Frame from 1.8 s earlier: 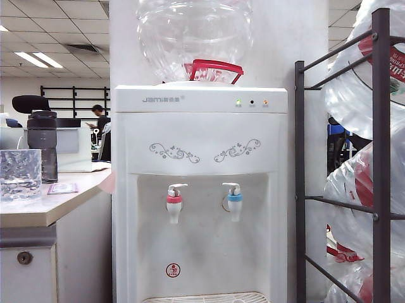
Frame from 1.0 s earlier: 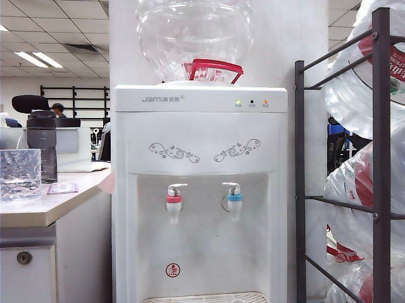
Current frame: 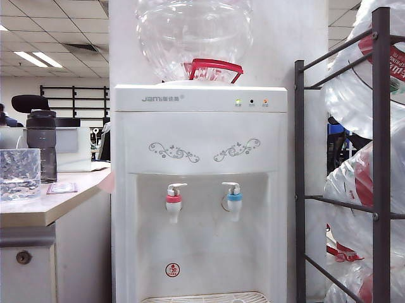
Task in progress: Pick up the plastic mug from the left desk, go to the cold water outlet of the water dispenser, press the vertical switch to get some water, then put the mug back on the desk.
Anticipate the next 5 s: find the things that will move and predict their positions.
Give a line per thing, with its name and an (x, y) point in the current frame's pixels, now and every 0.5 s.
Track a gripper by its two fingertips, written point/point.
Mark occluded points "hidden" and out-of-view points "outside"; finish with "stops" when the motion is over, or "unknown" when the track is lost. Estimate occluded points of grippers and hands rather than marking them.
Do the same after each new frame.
clear plastic mug: (19, 175) (21, 174) (24, 174) (26, 174) (27, 175) (34, 166) (34, 122) (82, 83) (136, 67) (184, 90) (230, 156)
robot's left gripper: outside outside outside/(8, 177) outside/(5, 173) outside/(6, 177) (8, 178)/(10, 177) (11, 125)/(13, 125) (35, 77)/(37, 76) (118, 85)/(120, 84) (173, 113)/(175, 112) (198, 165)/(200, 165)

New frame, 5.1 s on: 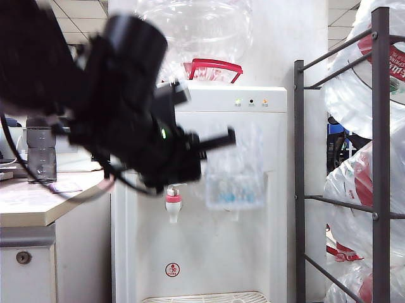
clear plastic mug: (232, 167) (230, 219) (223, 234) (223, 236) (224, 240) (229, 242) (231, 244) (232, 246) (233, 247) (233, 247) (230, 249)
robot's left gripper: (200, 175)/(203, 174) (196, 228)/(199, 227) (190, 233)/(193, 233) (188, 235)/(191, 235) (193, 237)/(196, 237) (192, 245)/(195, 245) (188, 249)/(191, 249) (193, 250)/(195, 250) (201, 250)/(204, 249) (200, 252)/(203, 251) (202, 254)/(204, 253)

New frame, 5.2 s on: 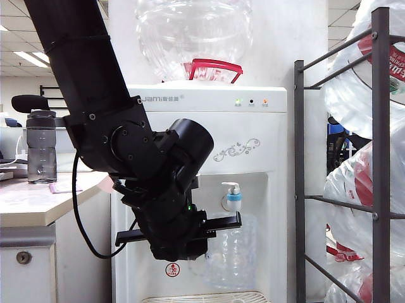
clear plastic mug: (228, 251) (227, 249) (225, 248) (226, 257) (227, 265) (231, 261) (236, 257) (242, 253) (240, 255) (245, 254) (242, 253)
robot's left gripper: (197, 258)/(199, 258) (194, 256)/(197, 256) (193, 256)/(196, 255) (191, 272)/(194, 272) (194, 265)/(197, 265) (197, 265)/(200, 264) (199, 259)/(201, 258) (204, 250)/(207, 249) (201, 261)/(204, 261) (207, 262)/(210, 261) (200, 259)/(202, 259)

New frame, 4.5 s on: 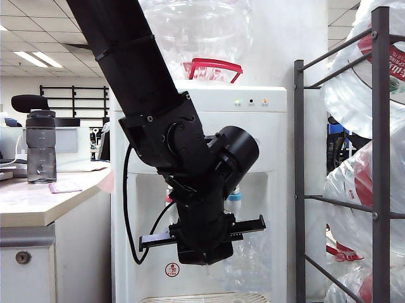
robot's left gripper: (208, 262)/(210, 262) (200, 259)/(202, 259) (201, 259)/(204, 259) (202, 259)/(205, 258) (202, 259)/(205, 258) (202, 258)/(205, 258) stops
robot's right gripper: outside outside (271, 72)/(271, 72) (257, 122)/(257, 122) (244, 127)/(244, 127) (240, 150)/(240, 150) (225, 151)/(225, 151) (228, 160)/(228, 160) (225, 169)/(225, 169) (227, 161)/(227, 161) (222, 155)/(222, 155)

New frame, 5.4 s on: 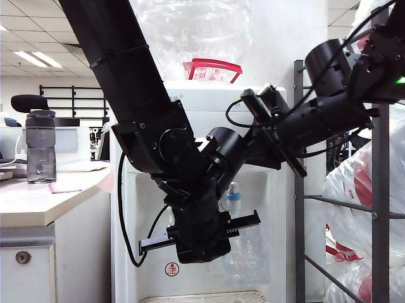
clear plastic mug: (244, 247) (244, 243) (242, 241) (245, 241) stops
robot's left gripper: (207, 257)/(209, 256) (209, 254)/(212, 253) (208, 252)/(211, 251) (210, 253)/(212, 252) (210, 253)/(212, 252) (210, 253)/(213, 252) (211, 253)/(214, 252) stops
robot's right gripper: (226, 159)/(226, 159) (228, 178)/(228, 178) (225, 181)/(225, 181) (230, 168)/(230, 168) (222, 137)/(222, 137) (228, 148)/(228, 148) (226, 167)/(226, 167) (225, 170)/(225, 170) (224, 181)/(224, 181) (222, 182)/(222, 182) (222, 185)/(222, 185)

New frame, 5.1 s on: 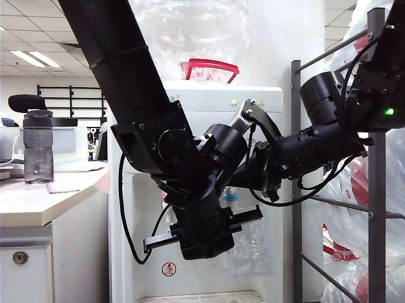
robot's right gripper: (222, 185)/(222, 185) (222, 187)/(222, 187) (222, 188)/(222, 188) (217, 191)/(217, 191) (217, 198)/(217, 198) stops

